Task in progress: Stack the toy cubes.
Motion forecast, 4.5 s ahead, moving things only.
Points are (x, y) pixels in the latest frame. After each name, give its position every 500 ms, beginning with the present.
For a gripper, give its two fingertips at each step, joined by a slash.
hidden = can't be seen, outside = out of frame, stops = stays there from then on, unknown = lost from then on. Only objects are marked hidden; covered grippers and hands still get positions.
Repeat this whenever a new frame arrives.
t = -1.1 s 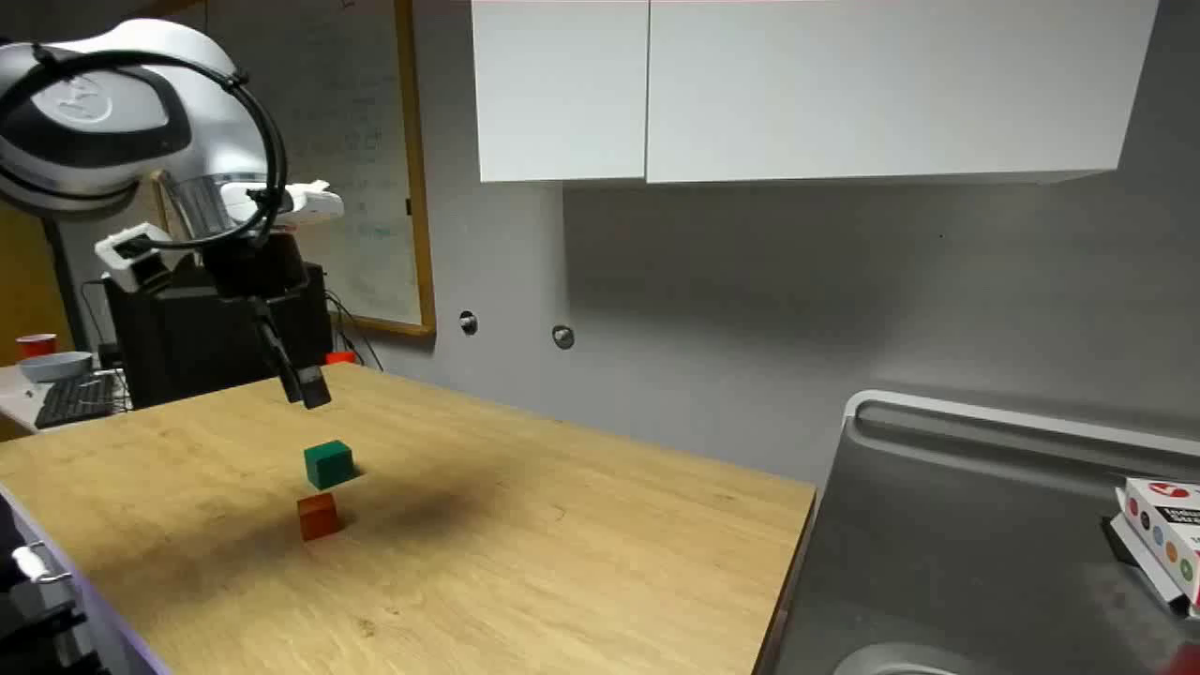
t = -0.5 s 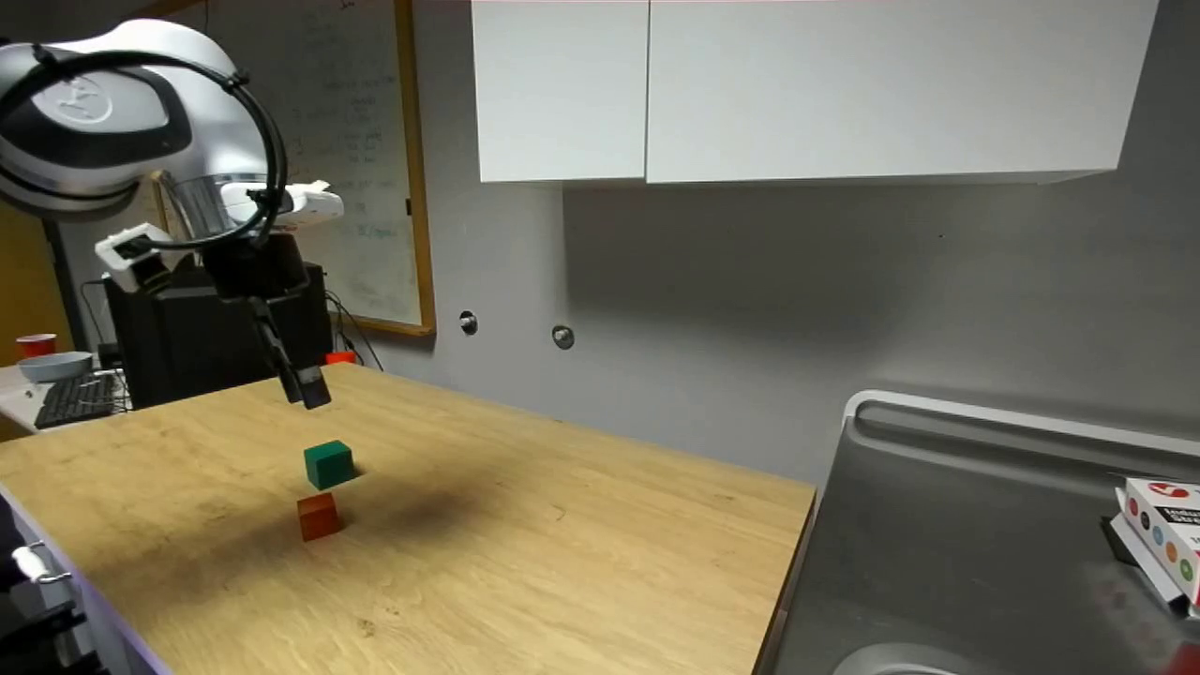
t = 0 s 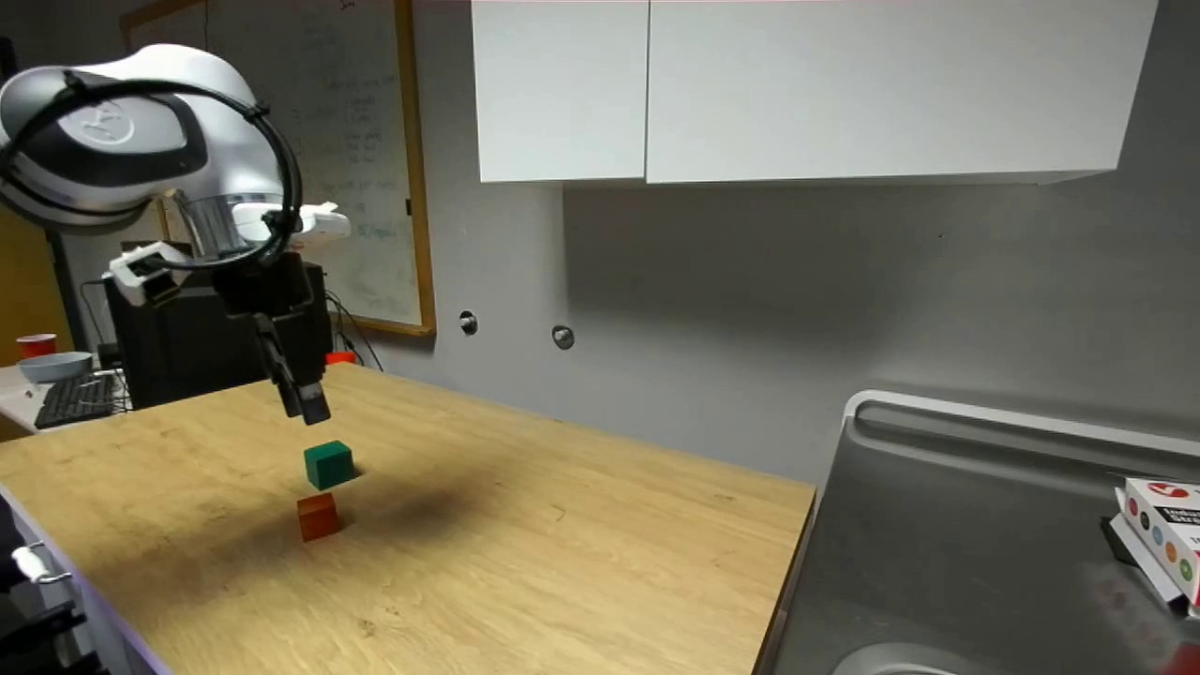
red cube: (319, 516) (319, 516) (319, 516) (322, 514) (321, 517) (315, 514) (312, 502) (320, 473) (329, 445) (334, 429)
gripper: (316, 423)/(299, 417) (324, 465)/(299, 454) (327, 491)/(299, 472) (353, 513)/(324, 488) (347, 535)/(324, 506) (333, 536)/(322, 521) (337, 511)/(326, 499) (355, 447)/(341, 440) (359, 426)/(344, 422) (363, 446)/(347, 441)

